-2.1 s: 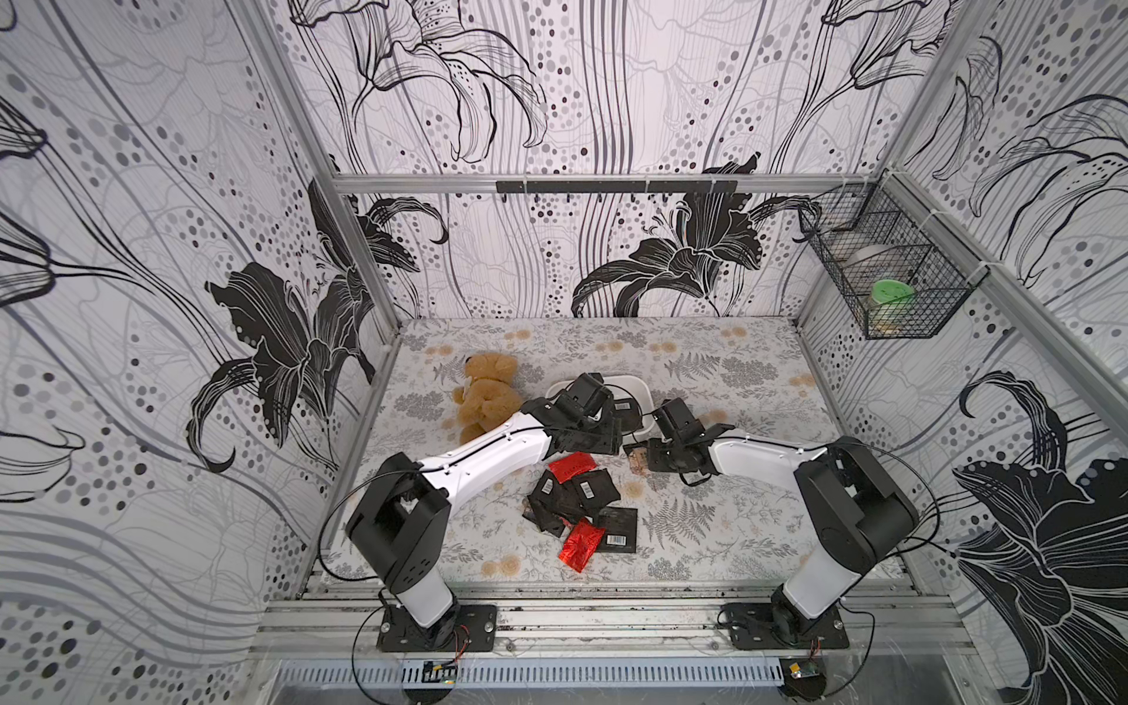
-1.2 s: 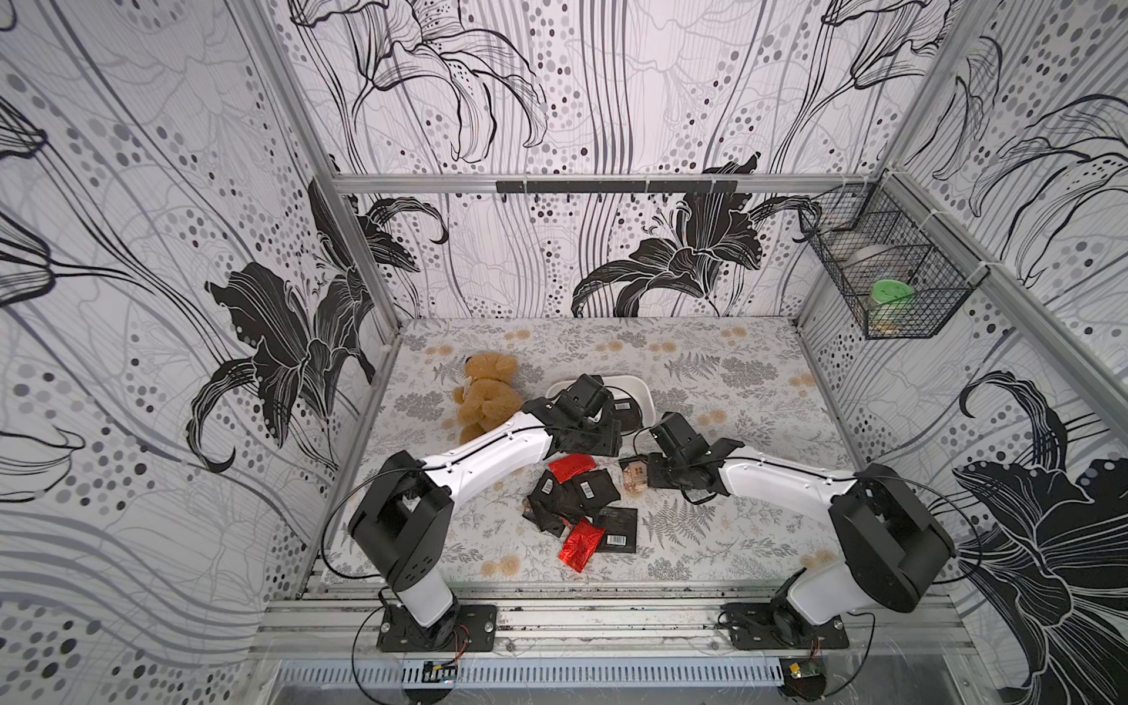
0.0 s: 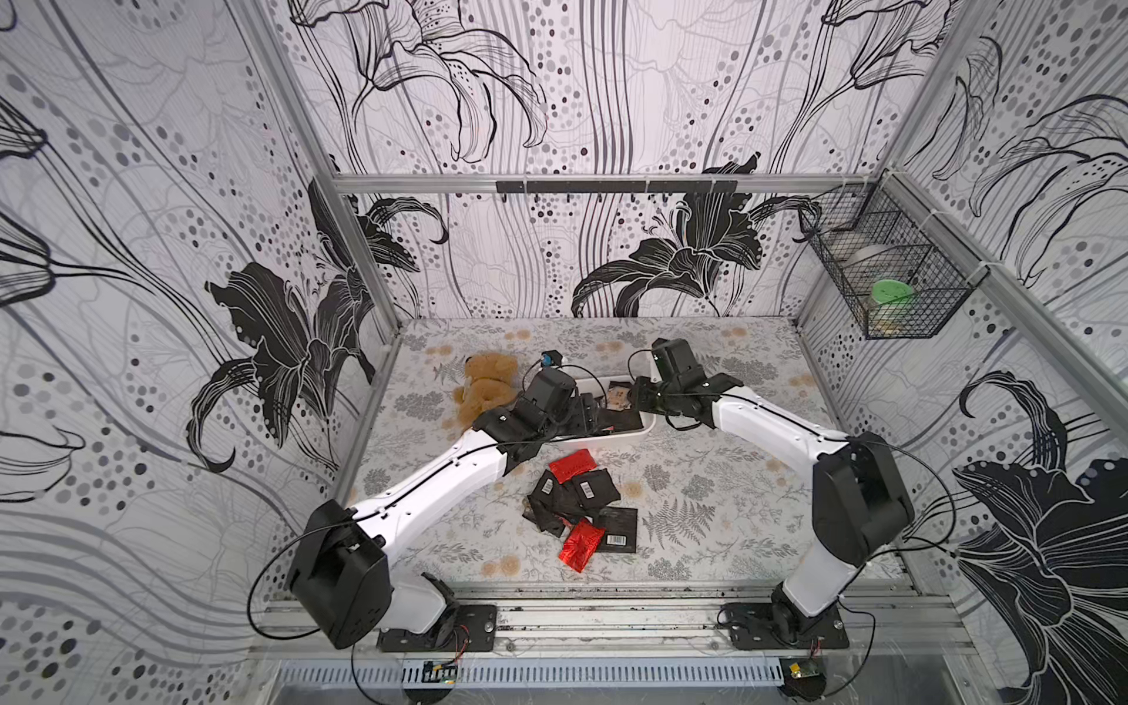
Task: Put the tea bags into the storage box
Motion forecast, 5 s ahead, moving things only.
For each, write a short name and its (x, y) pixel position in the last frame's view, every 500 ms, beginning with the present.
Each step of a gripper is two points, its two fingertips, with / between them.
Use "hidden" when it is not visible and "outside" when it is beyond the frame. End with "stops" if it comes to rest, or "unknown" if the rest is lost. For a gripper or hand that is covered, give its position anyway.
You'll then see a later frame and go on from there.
black tea bag: (617, 529) (617, 529) (617, 529) (617, 529) (617, 529) (617, 529) (617, 527) (617, 523) (620, 519) (644, 475) (645, 429)
black tea bag: (596, 490) (596, 490) (596, 490) (596, 490) (596, 490) (596, 490) (597, 489) (599, 488) (606, 484) (614, 477) (617, 474)
robot's left gripper: (560, 409)/(593, 406) (534, 404)/(576, 395) (584, 440)/(612, 439) (596, 518)/(607, 517) (603, 533)/(609, 532) (596, 535)/(601, 535) (594, 538)/(599, 538) (597, 537)/(602, 536) (599, 534)/(607, 534) (581, 506)/(598, 503) (539, 509)/(561, 500)
robot's right gripper: (630, 395)/(642, 397) (656, 423)/(685, 426) (664, 508)/(687, 511) (656, 522)/(672, 526) (641, 535)/(654, 537) (633, 532)/(645, 534) (623, 525)/(632, 526) (618, 526)/(628, 527) (620, 520)/(622, 520) (649, 475)/(651, 475) (662, 400)/(665, 400)

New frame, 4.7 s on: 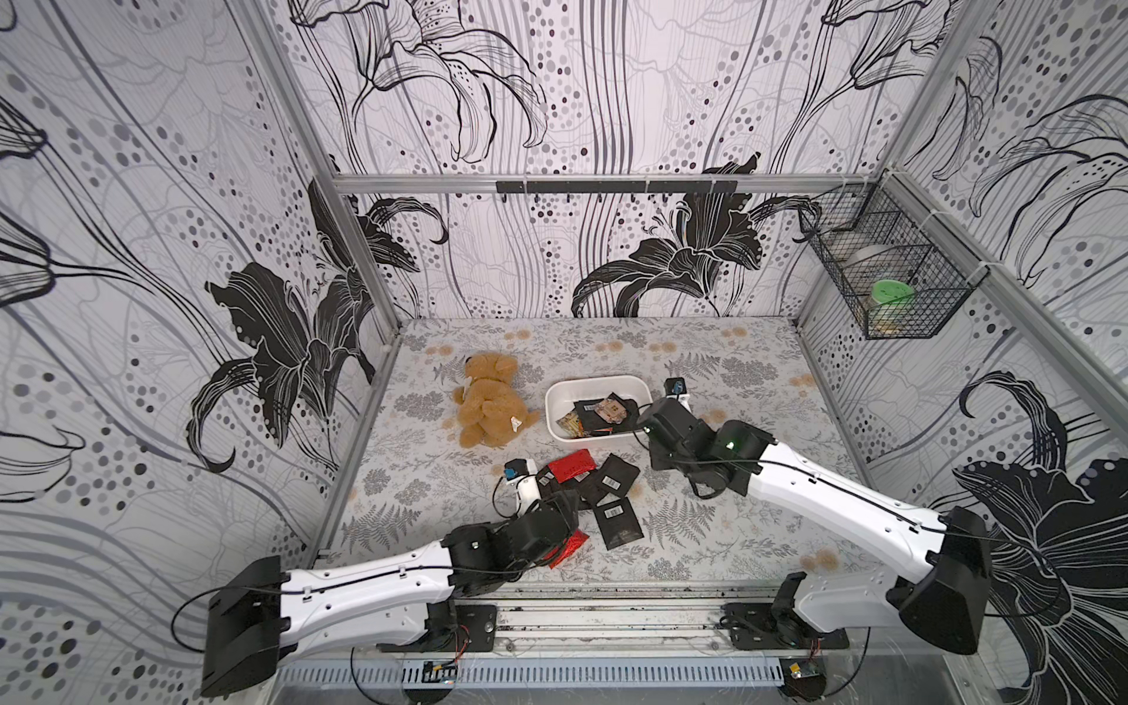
black tea bag: (659, 448) (635, 416) stops
red tea bag: (564, 543) (564, 543) (564, 543) (564, 543) (564, 543) (562, 548) (564, 550) (562, 557) (562, 558) (584, 511) (633, 404)
robot's left gripper: (556, 503)/(576, 496) (538, 511)/(562, 500) (521, 522)/(551, 508) (527, 522)/(550, 509) (539, 535)/(554, 525) (541, 545)/(555, 536) (547, 545)/(560, 537) (548, 544)/(560, 537) (544, 544)/(556, 536) (538, 534)/(550, 526) (540, 526)/(552, 519)
robot's right gripper: (667, 439)/(669, 439) (629, 385)/(631, 385) (628, 392)/(651, 391) (624, 467)/(648, 459) (594, 530)/(614, 523) (566, 531)/(585, 524) (570, 532)/(592, 524) (565, 547)/(587, 536) (570, 544)/(576, 541) (600, 515)/(601, 515) (670, 393)/(671, 393)

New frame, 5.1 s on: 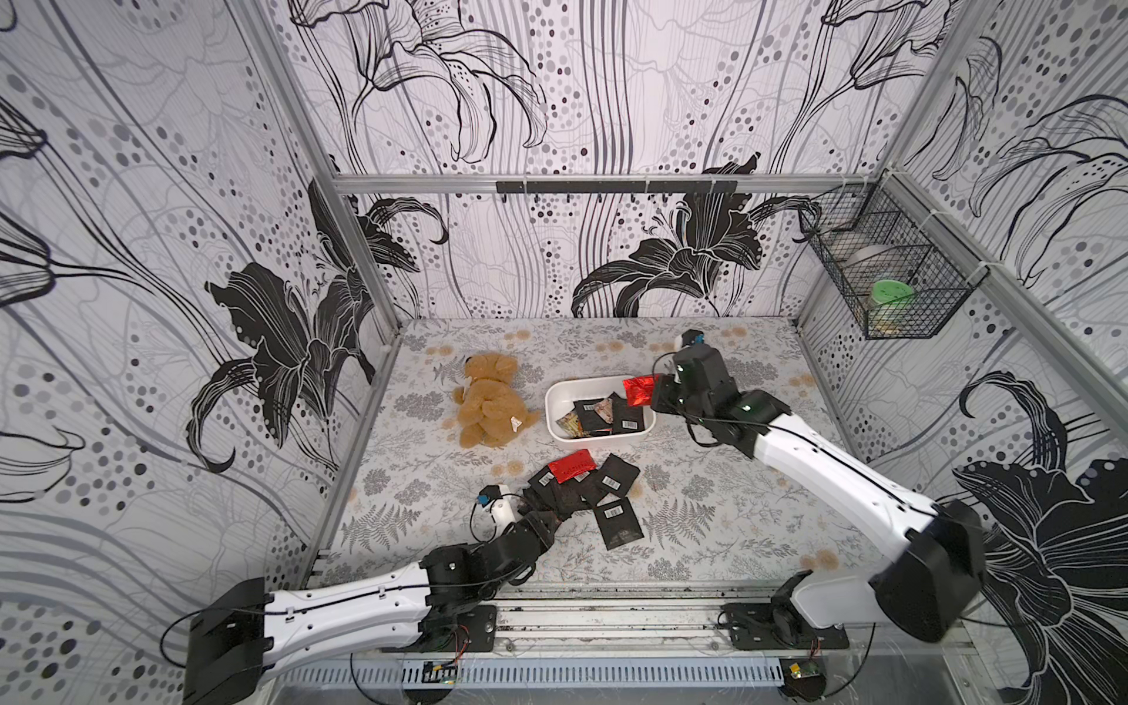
red tea bag: (640, 390) (605, 398) stops
black tea bag: (619, 522) (619, 522) (619, 522) (619, 522) (619, 522) (619, 521) (619, 520) (621, 520) (622, 521) (643, 517) (639, 462)
robot's left gripper: (541, 525)/(553, 517) (542, 522)/(557, 514) (536, 523)/(564, 504) (591, 515)/(626, 503) (606, 522)/(623, 517) (608, 519)/(615, 516) (606, 522)/(611, 519) (610, 520)/(615, 518) (614, 521)/(618, 519) (589, 517)/(610, 507) (583, 512)/(612, 497)
robot's right gripper: (658, 385)/(659, 386) (610, 385)/(626, 385) (646, 417)/(671, 414) (663, 503)/(686, 502) (653, 524)/(667, 525) (642, 524)/(657, 525) (634, 522)/(651, 524) (627, 521)/(642, 523) (630, 522)/(632, 522) (654, 523)/(655, 523) (649, 464)/(651, 464)

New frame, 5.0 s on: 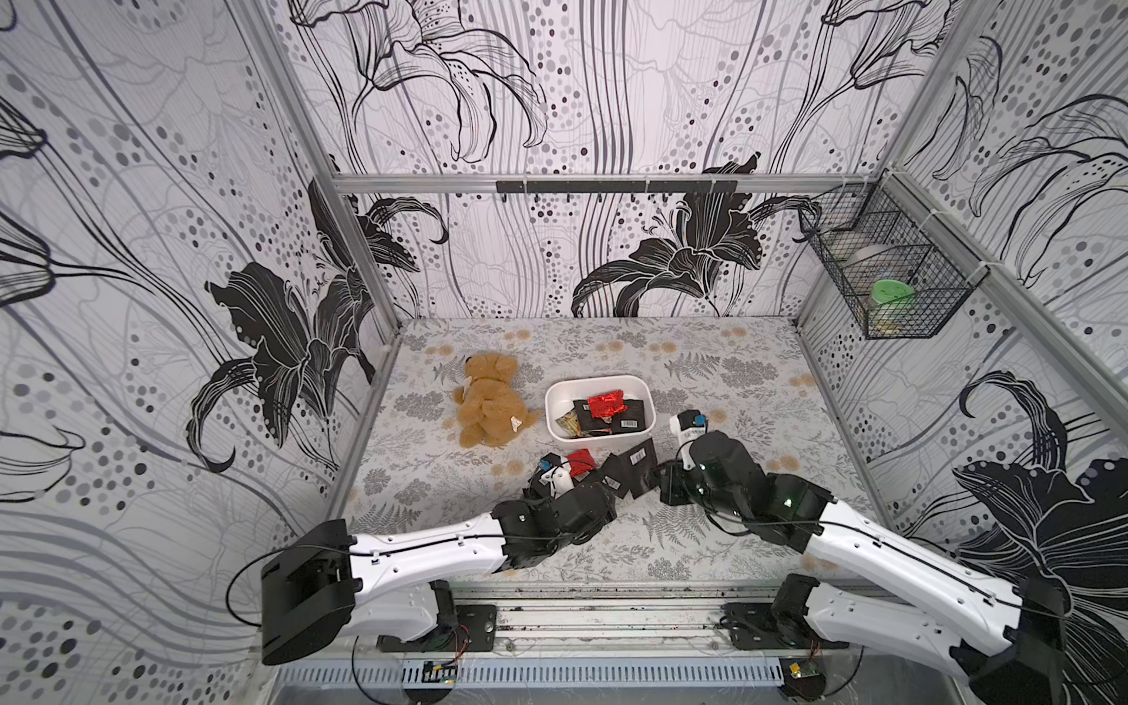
black tea bag: (640, 467) (626, 397) (603, 391) (590, 402) (577, 412) stops
robot's left gripper: (584, 512)/(612, 498) (555, 505)/(591, 482) (523, 510)/(551, 486) (550, 502)/(582, 482) (577, 501)/(594, 482) (606, 490)/(621, 473) (601, 500)/(615, 484) (607, 499)/(619, 483) (616, 488)/(624, 475) (618, 486)/(623, 479) (617, 484)/(618, 484)
robot's right gripper: (650, 472)/(652, 472) (636, 397)/(637, 397) (612, 389)/(614, 389) (618, 402)/(633, 404) (645, 457)/(652, 455) (630, 454)/(631, 454) (627, 461)/(628, 461) stops

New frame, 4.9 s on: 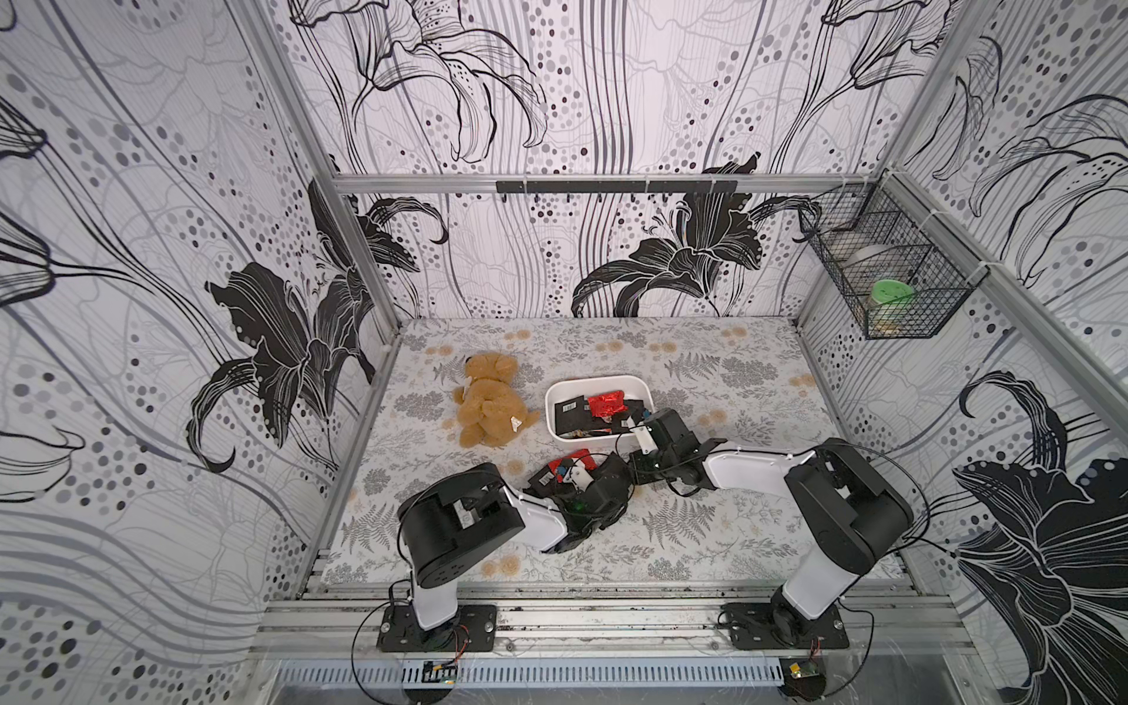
black tea bag: (612, 471) hidden hidden hidden hidden (573, 407) stops
robot's left gripper: (618, 484)/(618, 483) (622, 489)/(623, 489) (618, 426)/(619, 426) (603, 395)/(604, 395) (579, 409)/(592, 402) (555, 429)/(575, 416) (577, 474)/(592, 464) (579, 491)/(591, 480) (572, 500)/(584, 488) (578, 497)/(588, 485) (582, 497)/(591, 488)
robot's right gripper: (627, 467)/(628, 467) (651, 447)/(656, 447) (657, 443)/(666, 442) (655, 441)/(665, 440) (647, 446)/(657, 445) (622, 452)/(632, 449) (604, 461)/(607, 460) (607, 468)/(609, 467) (603, 470)/(604, 469) stops

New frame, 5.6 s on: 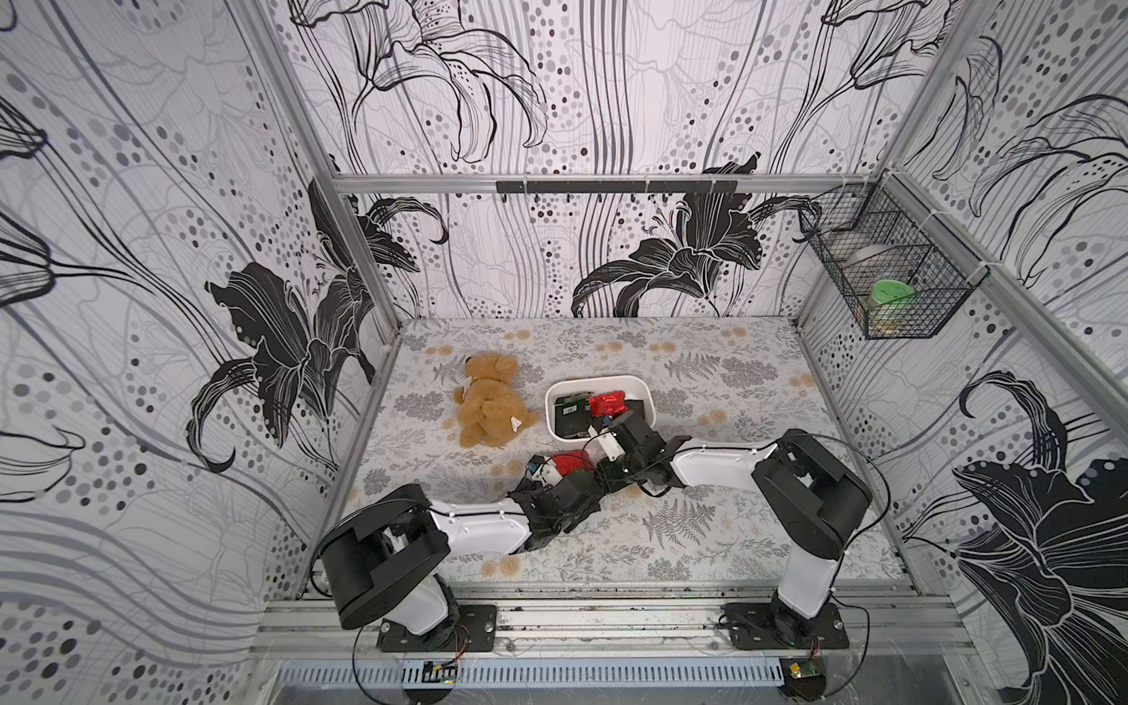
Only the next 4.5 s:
robot's left gripper: (588, 492)/(590, 489) (581, 493)/(582, 492) (582, 450)/(583, 450) (603, 406)/(604, 406) (596, 406)/(597, 406) (596, 410)/(609, 402) (573, 427)/(592, 413) (563, 472)/(580, 461) (555, 497)/(571, 487) (562, 504)/(577, 494)
robot's right gripper: (596, 476)/(597, 476) (612, 467)/(613, 466) (634, 451)/(639, 449) (632, 448)/(640, 445) (631, 446)/(640, 444) (629, 449)/(638, 446) (620, 455)/(629, 451) (604, 468)/(609, 466) (602, 477)/(603, 476) (601, 480)/(602, 480)

